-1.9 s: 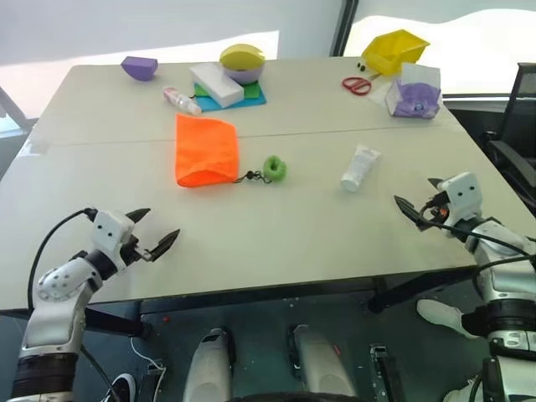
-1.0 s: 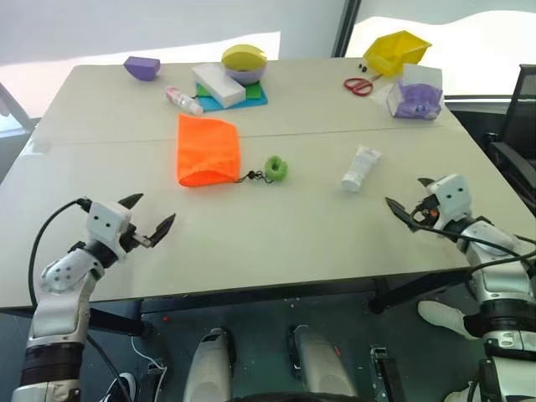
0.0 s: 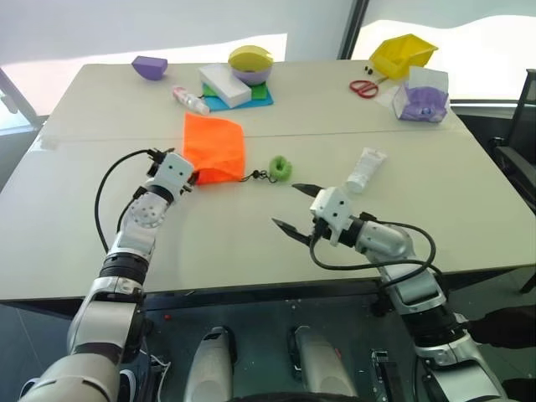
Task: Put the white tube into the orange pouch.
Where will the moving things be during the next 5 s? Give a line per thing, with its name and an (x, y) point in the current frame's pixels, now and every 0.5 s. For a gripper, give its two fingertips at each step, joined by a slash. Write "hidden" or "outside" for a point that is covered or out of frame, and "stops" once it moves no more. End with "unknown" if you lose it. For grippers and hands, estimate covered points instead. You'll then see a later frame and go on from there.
orange drawstring pouch: (214, 150) (213, 152) (205, 162) (205, 162) (205, 162) (204, 162) (200, 161) (197, 162) (196, 164) (194, 165) (190, 167)
white tube: (365, 170) (365, 170) (365, 170) (365, 170) (365, 170) (365, 169) (285, 211) (238, 216) (222, 203) (207, 189) hidden
green plush ring: (281, 168) (281, 168) (278, 169) (278, 169) (278, 169) (278, 169) (271, 169) (270, 169) stops
left gripper: (183, 157)/(199, 172) (188, 169)/(192, 172) (185, 180)/(188, 183) (187, 180)/(190, 183) (191, 182)/(194, 185) (192, 183)/(195, 185) (191, 182)/(194, 184) (190, 183)/(193, 186) (191, 186)/(194, 188) (192, 188)/(195, 190) (193, 192)/(196, 194)
right gripper: (291, 185)/(271, 219) (294, 184)/(275, 217) (358, 166)/(331, 173) (372, 163)/(342, 170) (371, 172)/(348, 176) (369, 177)/(354, 179) (308, 221)/(293, 234) (262, 226)/(249, 241) (241, 211)/(231, 224) (220, 196)/(213, 207) (208, 190)/(202, 201)

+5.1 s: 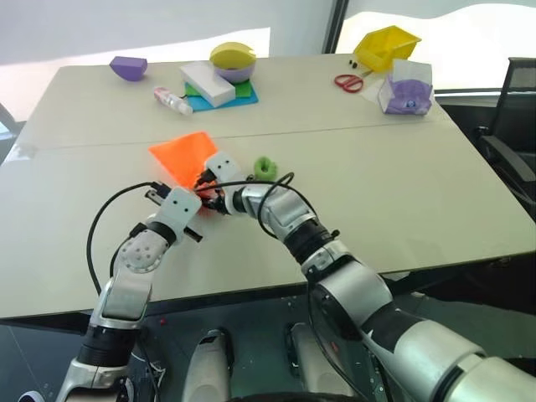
orange drawstring pouch: (189, 168) (188, 168) (190, 168) (191, 168) (191, 169) (193, 171) (200, 180) (207, 189) (214, 193) stops
white tube: hidden hidden hidden hidden hidden (203, 190) (210, 195) (218, 201) (224, 209) stops
green plush ring: (266, 169) (266, 169) (268, 169) (268, 169) (267, 170) (270, 173) (286, 186) (302, 199) (313, 209) (311, 206) (310, 206)
left gripper: (193, 193)/(197, 195) (193, 195)/(197, 198) (193, 194)/(196, 197) (193, 196)/(196, 198) (193, 198)/(197, 200) (195, 201)/(198, 204) (203, 214)/(207, 217) (211, 227)/(215, 229) stops
right gripper: (206, 189)/(200, 201) (204, 186)/(197, 198) (198, 206)/(185, 229) (224, 190)/(211, 210) (249, 173)/(237, 191) (268, 167)/(257, 183) (284, 184)/(275, 196) (301, 200)/(293, 209) (312, 210)/(305, 219) (312, 204)/(301, 222) (297, 198)/(284, 221)

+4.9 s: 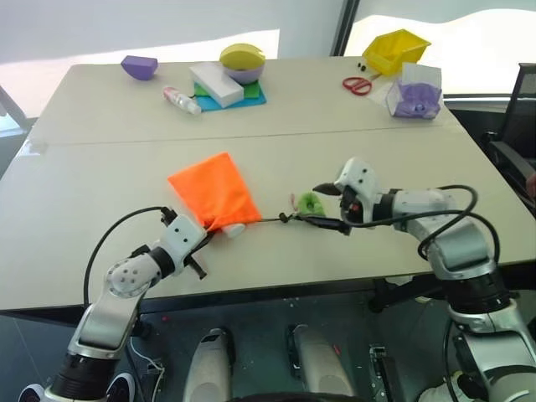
green plush ring: (311, 206) (308, 207) (309, 207) (308, 206) (305, 207) (304, 208) (305, 207) (305, 207) (307, 207) (304, 206) (298, 204)
left gripper: (211, 229)/(215, 233) (214, 227)/(218, 230) (214, 230)/(218, 234) (215, 228)/(220, 231) (217, 227)/(221, 230) (217, 225)/(221, 228) (217, 226)/(221, 230) (213, 218)/(224, 231) (208, 207)/(224, 230) (230, 188)/(244, 212) (261, 192)/(271, 215)
right gripper: (312, 189)/(297, 217) (234, 234)/(231, 240) (247, 244)/(245, 248) (233, 221)/(230, 225) (240, 226)/(238, 238) (293, 191)/(282, 219) (304, 198)/(292, 216) (303, 205)/(294, 216) (303, 208)/(297, 214) (301, 207)/(296, 213) (296, 205)/(291, 210)

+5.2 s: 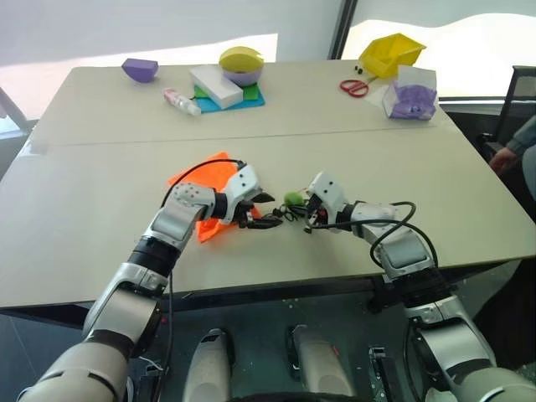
left gripper: (276, 199)/(283, 222) (276, 200)/(285, 221) (276, 203)/(283, 221) (278, 207)/(282, 220) (276, 208)/(279, 219) (269, 208)/(272, 218) (263, 206)/(266, 217) (272, 198)/(278, 215) (275, 193)/(282, 214) (280, 201)/(285, 217) (280, 204)/(285, 215)

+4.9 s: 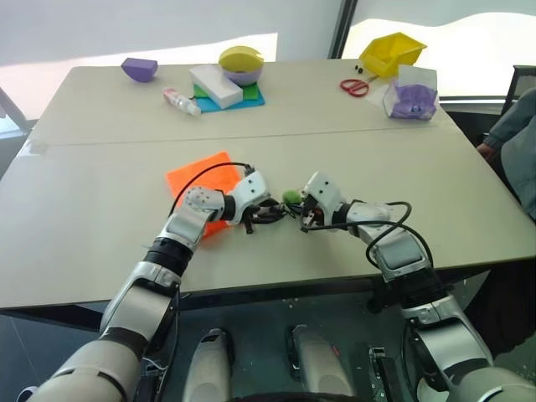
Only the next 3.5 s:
green plush ring: (292, 199) (292, 199) (292, 199) (296, 198) (308, 190) (318, 183) (325, 179) (296, 180)
left gripper: (280, 203)/(285, 215) (281, 208)/(284, 214) (282, 209)/(284, 213) (272, 211)/(274, 214) (248, 215)/(249, 219) (228, 218)/(229, 223) (226, 210)/(228, 224) (207, 172)/(217, 194)
right gripper: (291, 201)/(286, 206) (291, 201)/(286, 206) (291, 201)/(286, 206) (295, 199)/(290, 204) (307, 190)/(301, 196) (318, 183)/(312, 188) (327, 177)/(319, 186) (343, 158)/(324, 183)

